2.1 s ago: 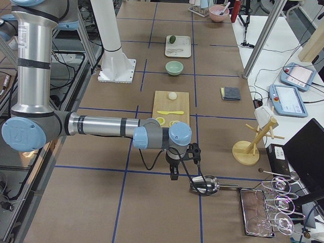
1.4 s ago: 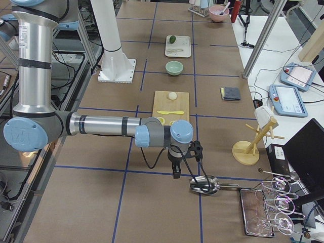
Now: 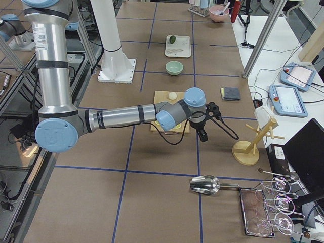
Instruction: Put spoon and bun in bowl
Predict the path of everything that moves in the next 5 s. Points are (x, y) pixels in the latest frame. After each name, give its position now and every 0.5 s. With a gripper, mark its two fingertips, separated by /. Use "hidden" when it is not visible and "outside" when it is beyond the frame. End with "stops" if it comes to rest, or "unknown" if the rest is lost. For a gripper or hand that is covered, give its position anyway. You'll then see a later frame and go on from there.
white spoon: (175, 51) (175, 51) (175, 51) (175, 51) (175, 51) (175, 51) (175, 51) (175, 51) (175, 51) (176, 55) (177, 62)
left gripper: outside (193, 11)/(193, 10) (189, 27)/(189, 25) (185, 42)/(184, 40) (181, 49)/(181, 48) (179, 51)/(179, 50) (179, 51)/(179, 50) (179, 51)/(179, 50) (180, 51)/(180, 50) (182, 54)/(182, 53) (181, 59)/(181, 58)
right gripper: (204, 142)/(204, 138) (205, 132)/(204, 128) (204, 131)/(203, 128) stops

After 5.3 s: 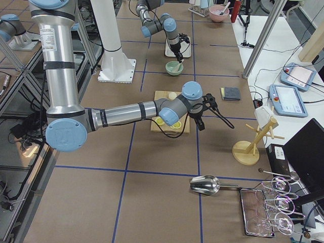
round white bun: (173, 96) hidden hidden hidden (173, 96) (173, 96) (173, 96) (173, 96) (173, 95) (173, 87) (173, 79)
left gripper: (181, 63)/(181, 62) (182, 50)/(182, 49) (183, 44)/(183, 43) outside outside outside outside outside outside outside outside
right gripper: (202, 130)/(201, 127) (200, 116)/(199, 113) (195, 103)/(195, 100) (187, 90)/(187, 87) (181, 83)/(181, 81) (180, 88)/(180, 86) (179, 94)/(178, 91) (177, 97)/(177, 93) (175, 98)/(175, 94) (175, 89)/(175, 86) (176, 80)/(176, 77)

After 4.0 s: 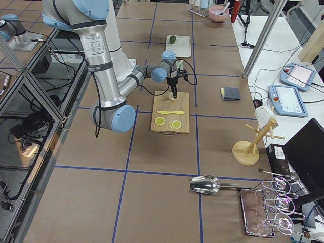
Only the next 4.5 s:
round white bun: (173, 96) (173, 88) (173, 79) (174, 73) (175, 70) stops
right gripper: (175, 98)/(175, 95) (175, 89)/(175, 86) (176, 80)/(176, 78) (176, 72)/(176, 69) (180, 70)/(180, 67) (189, 81)/(190, 78) (196, 98)/(199, 95) (197, 138)/(203, 135) (186, 154)/(190, 151) (177, 168)/(178, 165)

